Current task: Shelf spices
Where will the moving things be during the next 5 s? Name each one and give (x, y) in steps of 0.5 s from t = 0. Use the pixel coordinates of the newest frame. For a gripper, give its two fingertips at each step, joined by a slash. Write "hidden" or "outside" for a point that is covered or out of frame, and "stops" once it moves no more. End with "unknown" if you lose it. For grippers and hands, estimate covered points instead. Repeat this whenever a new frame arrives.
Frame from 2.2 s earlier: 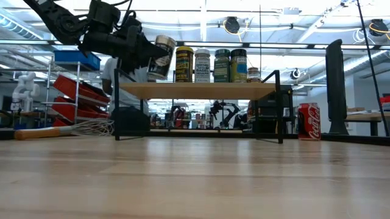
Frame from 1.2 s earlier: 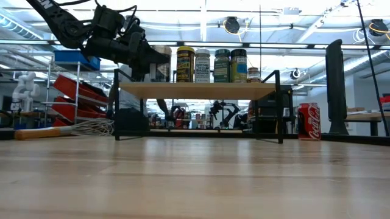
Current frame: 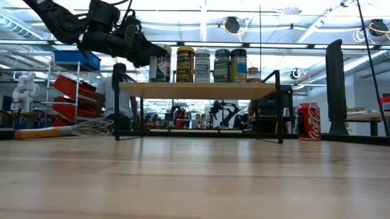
robot's left gripper: (166, 59)/(166, 52) (165, 58)/(163, 51) (167, 55)/(166, 45) (168, 52)/(167, 43) (153, 33)/(155, 22) (129, 24)/(128, 7) outside (114, 1)/outside (100, 24)/(100, 24) (93, 45)/(93, 45) (88, 60)/(88, 60)
robot's right gripper: outside outside outside outside outside outside outside outside (297, 33)/(296, 33) (316, 59)/(316, 59) (329, 65)/(329, 65)

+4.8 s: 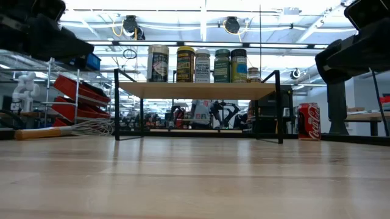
robot's left gripper: (92, 47)/(92, 47) (85, 58)/(85, 58) (88, 61)/(88, 61) (84, 59)/(84, 59) (84, 58)/(84, 58) (84, 57)/(84, 57) (84, 58)/(84, 58) (84, 58)/(84, 58) (86, 51)/(86, 51) (81, 38)/(81, 38) (93, 48)/(93, 48)
robot's right gripper: (327, 62)/(327, 62) (332, 80)/(332, 80) (339, 90)/(339, 90) (345, 77)/(345, 77) (338, 59)/(338, 59) (322, 60)/(322, 60) (317, 55)/(317, 55) (317, 55)/(317, 55) (317, 49)/(317, 49) stops

